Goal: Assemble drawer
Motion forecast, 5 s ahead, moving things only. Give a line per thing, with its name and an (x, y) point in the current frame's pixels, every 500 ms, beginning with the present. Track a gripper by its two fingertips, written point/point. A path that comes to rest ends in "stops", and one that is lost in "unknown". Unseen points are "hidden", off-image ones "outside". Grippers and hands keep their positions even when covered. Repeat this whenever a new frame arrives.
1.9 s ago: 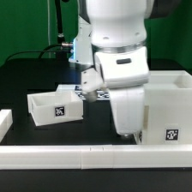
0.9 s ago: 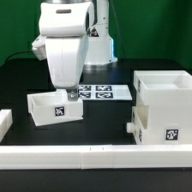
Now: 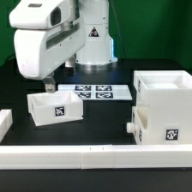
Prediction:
white drawer tray with knob: (55, 107) (55, 107) (55, 107) (55, 107) (55, 107) (55, 107) (55, 107) (56, 107) (64, 96) (79, 84) (90, 87)
gripper: (53, 90)/(68, 77) (48, 86)/(73, 77) (46, 84)/(72, 78) (47, 89)/(73, 84) (53, 91)/(80, 87) (62, 104)/(88, 99) (60, 109)/(85, 104) (72, 107)/(74, 106) (80, 95)/(81, 95) (85, 80)/(86, 79) (87, 83)/(88, 82)

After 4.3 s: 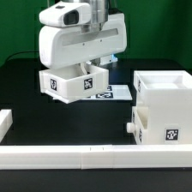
white drawer tray with knob: (74, 82) (86, 86) (95, 88) (104, 96) (108, 100) (112, 104) (116, 106) (118, 107) (119, 108) (125, 109) (135, 110)
gripper: (87, 81)/(88, 80) (85, 80)/(86, 80) (87, 84)/(87, 84) (93, 95)/(93, 94) (94, 98)/(94, 97) (102, 101)/(102, 101) (103, 104)/(103, 103) (105, 104)/(105, 103) (106, 105)/(106, 104) (110, 105)/(109, 104) (117, 105)/(117, 105)

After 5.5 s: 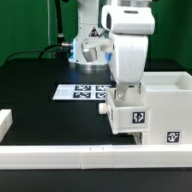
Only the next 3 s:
white drawer tray with knob: (134, 110) (134, 110) (134, 110) (134, 110) (140, 110) (157, 109) (161, 109)
gripper: (119, 97)/(115, 90) (101, 81)/(96, 71) (94, 85)/(90, 74) (88, 112)/(83, 97) (109, 118)/(103, 102) (134, 115)/(127, 98) (120, 111)/(114, 95)

